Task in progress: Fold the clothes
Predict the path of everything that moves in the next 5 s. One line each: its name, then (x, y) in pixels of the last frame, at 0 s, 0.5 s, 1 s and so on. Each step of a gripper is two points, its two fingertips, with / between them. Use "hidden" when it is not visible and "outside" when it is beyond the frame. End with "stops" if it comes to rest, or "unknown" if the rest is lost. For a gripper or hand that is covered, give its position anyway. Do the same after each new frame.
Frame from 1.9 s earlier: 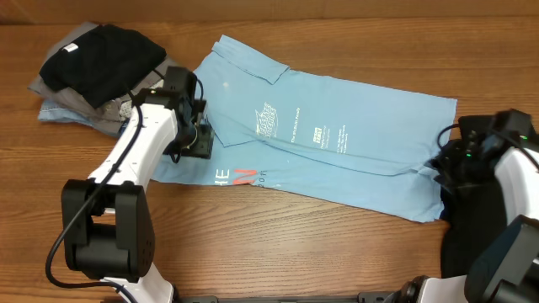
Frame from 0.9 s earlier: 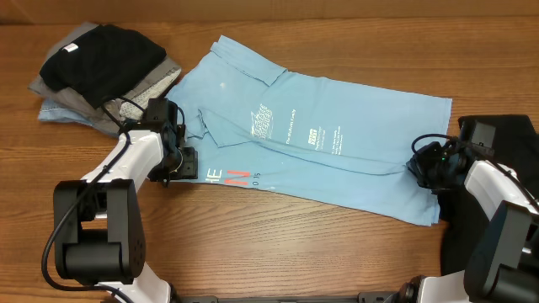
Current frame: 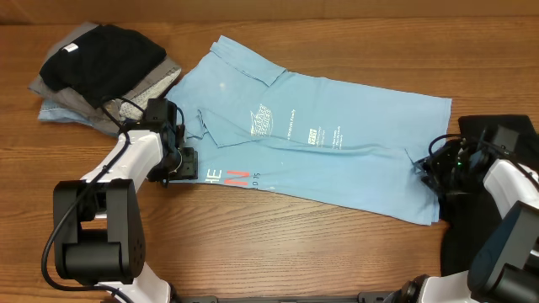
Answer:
robot's left gripper: (167, 176)/(192, 174) (167, 176)/(192, 174) (167, 176)/(192, 174) (166, 176)/(192, 174) (165, 177)/(192, 174) (166, 178)/(191, 175) (174, 148)/(206, 146) (210, 146)/(232, 148) (215, 145)/(222, 146) (221, 132)/(223, 132) (229, 111)/(236, 111)
robot's right gripper: (414, 164)/(422, 178) (420, 165)/(420, 166) (437, 154)/(440, 161) (409, 166)/(417, 179) (424, 160)/(424, 160) (433, 147)/(438, 164) (411, 160)/(417, 176) (402, 161)/(410, 175) stops

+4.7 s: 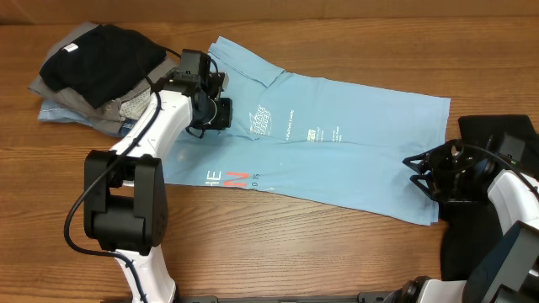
light blue printed t-shirt: (304, 137) (304, 137) (304, 137) (304, 137) (304, 137) (302, 136) (300, 136) (300, 136) (298, 136) (285, 143) (268, 152)
robot's left gripper: (222, 119)/(227, 119) (216, 130)/(233, 129) (190, 130)/(208, 130) (190, 129)/(205, 130) (199, 136)/(199, 136) (171, 115)/(192, 116) (168, 128)/(193, 130) (150, 157)/(179, 157) (150, 170)/(159, 168) (128, 209)/(131, 208) (121, 215)/(147, 205)
robot's right gripper: (403, 162)/(411, 177) (403, 163)/(411, 178) (403, 163)/(411, 178) (403, 163)/(411, 178) (403, 163)/(411, 178) (403, 164)/(411, 179) (406, 176)/(416, 193) (405, 200)/(418, 221) (404, 200)/(417, 221) (404, 202)/(417, 222) (397, 183)/(405, 194)

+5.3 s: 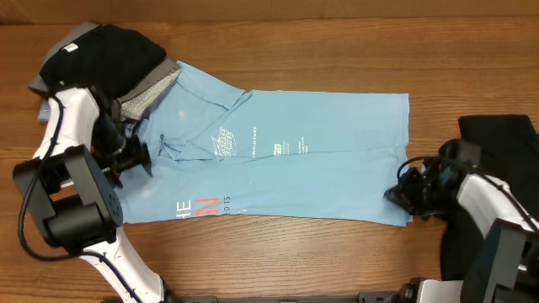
light blue printed t-shirt: (264, 154) (277, 167) stops
robot's left gripper: (124, 182)/(151, 170) (93, 146)/(136, 127) (127, 132)/(166, 117) (202, 136)/(232, 139) (204, 150)/(216, 151) (212, 153)/(212, 153) (225, 143)/(225, 143) (219, 138)/(241, 138) (210, 82)/(238, 82) (212, 92)/(237, 92) (210, 93)/(229, 92)
robot's right gripper: (386, 198)/(387, 199) (404, 227)/(404, 227) (424, 175)/(427, 180) (417, 170)/(421, 174) (417, 169)/(421, 174) (417, 167)/(421, 173) (418, 168)/(422, 174) (419, 167)/(424, 174) (419, 140)/(425, 148) (416, 144)/(422, 152) (419, 150)/(425, 158)

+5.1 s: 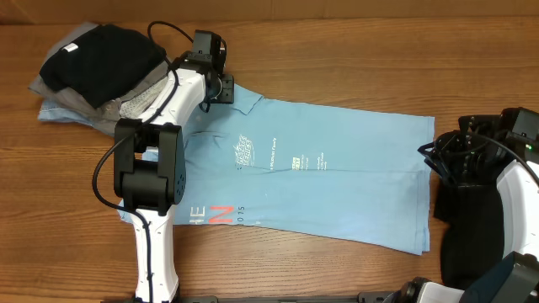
robot's left gripper: (210, 93)/(228, 92) (214, 92)/(217, 92) (207, 93)/(223, 93) (216, 97)/(222, 97) (212, 99)/(228, 97) (213, 109)/(230, 102) (204, 97)/(217, 88) (209, 98)/(221, 89) (213, 97)/(224, 89) (219, 95)/(226, 89) (219, 90)/(225, 84)

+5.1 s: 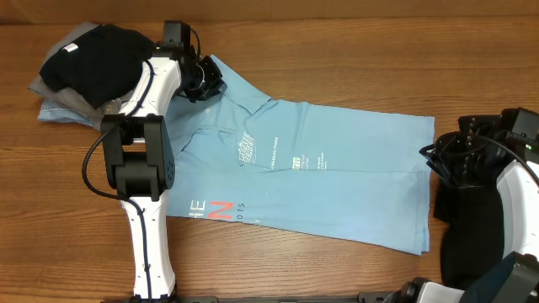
light blue printed t-shirt: (281, 166) (281, 166) (281, 166) (281, 166) (282, 166) (282, 167) (282, 167) (282, 167) (281, 174) (279, 182) (278, 190)
robot's left gripper: (220, 88)/(225, 84) (220, 88)/(228, 81) (222, 87)/(226, 83) (223, 88)/(224, 88) (220, 79)/(220, 79) (218, 76)/(218, 76) (216, 74)/(216, 74) (216, 76)/(216, 76) (213, 76)/(213, 76) (187, 107)/(187, 107) (173, 130)/(173, 130)
robot's right gripper: (420, 152)/(427, 161) (420, 152)/(427, 161) (420, 152)/(427, 161) (424, 142)/(431, 151) (440, 107)/(451, 120) (429, 119)/(440, 132) (429, 112)/(440, 125) (423, 119)/(425, 120) (430, 122)/(430, 122) (434, 142)/(434, 142) (430, 173)/(430, 173)

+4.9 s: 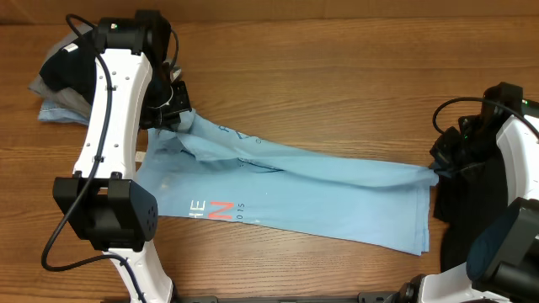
robot's left gripper: (174, 130)/(175, 130) (166, 147)/(167, 147) (163, 164)/(164, 164) (153, 166)/(168, 165) (155, 159)/(180, 156) (179, 178)/(203, 172) (175, 196)/(193, 192) (193, 201)/(196, 200) (201, 207)/(204, 206) (192, 196)/(198, 194) (175, 206)/(209, 194)
robot's right gripper: (430, 169)/(430, 169) (431, 185)/(432, 185) (426, 202)/(426, 202) (416, 205)/(435, 219) (413, 192)/(431, 206) (408, 189)/(426, 204) (409, 185)/(427, 201) stops

